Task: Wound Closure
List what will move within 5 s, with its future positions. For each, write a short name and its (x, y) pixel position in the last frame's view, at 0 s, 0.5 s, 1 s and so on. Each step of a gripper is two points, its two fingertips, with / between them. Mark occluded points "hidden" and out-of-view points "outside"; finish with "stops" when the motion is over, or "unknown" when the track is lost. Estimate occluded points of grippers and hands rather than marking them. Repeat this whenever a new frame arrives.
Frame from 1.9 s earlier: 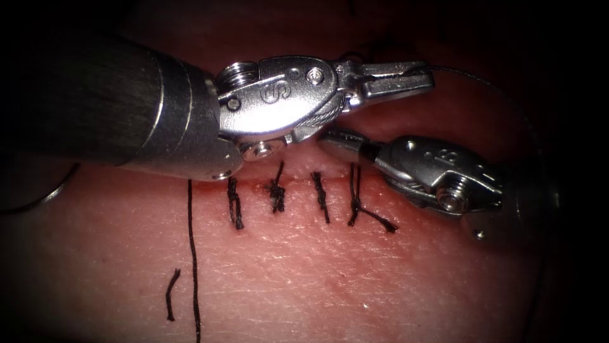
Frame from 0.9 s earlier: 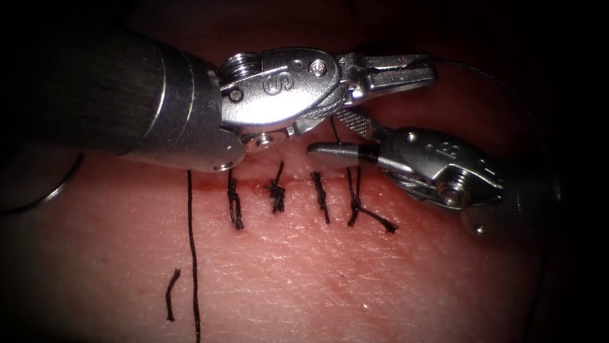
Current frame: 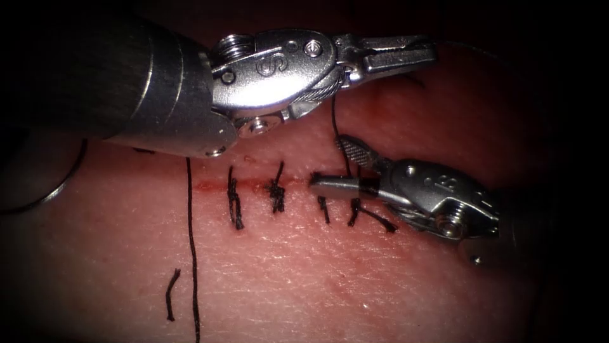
long black suture thread: (483, 131) (484, 130) (486, 126) (489, 123) (492, 119) (495, 114) (497, 112) (498, 110) (496, 108) (495, 109) (504, 129)
left gripper: (430, 40)/(435, 58) (434, 37)/(439, 53) (442, 28)/(446, 45) (449, 18)/(454, 36) (454, 9)/(460, 26) (461, 0)/(466, 10) (467, 0)/(471, 6) (467, 0)/(472, 3) (460, 0)/(465, 4) (460, 0)/(464, 11) (506, 62)/(505, 73)
right gripper: (338, 138)/(310, 184) (330, 134)/(304, 177) (322, 136)/(296, 179) (314, 137)/(289, 181) (309, 138)/(285, 182) (305, 140)/(285, 179) (301, 147)/(290, 167) (323, 146)/(315, 162) (386, 133)/(368, 170) (478, 110)/(454, 156) outside

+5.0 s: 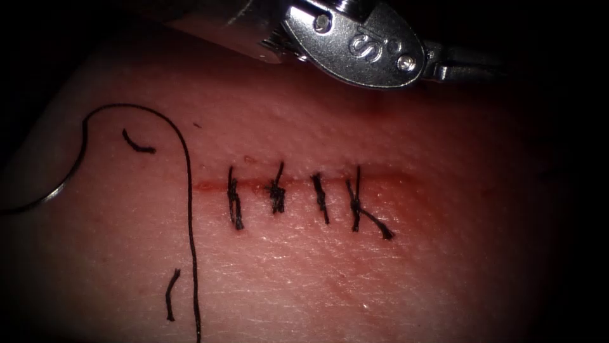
long black suture thread: (504, 129) (490, 170) (466, 181) (478, 175) (471, 177) stops
left gripper: (506, 62)/(505, 73) (501, 140)/(497, 154) (469, 160)/(465, 171) (490, 151)/(488, 170) (460, 137)/(457, 196) (425, 68)/(428, 149) (335, 57)/(344, 146) (255, 70)/(265, 169) (203, 84)/(211, 193) (219, 109)/(228, 188) (238, 127)/(246, 186)
right gripper: outside outside outside (546, 33)/(523, 85) (536, 36)/(512, 89) (527, 38)/(502, 92) (487, 29)/(461, 82) (448, 35)/(424, 89) (414, 57)/(397, 116) (393, 89)/(384, 153) (389, 104)/(382, 170)

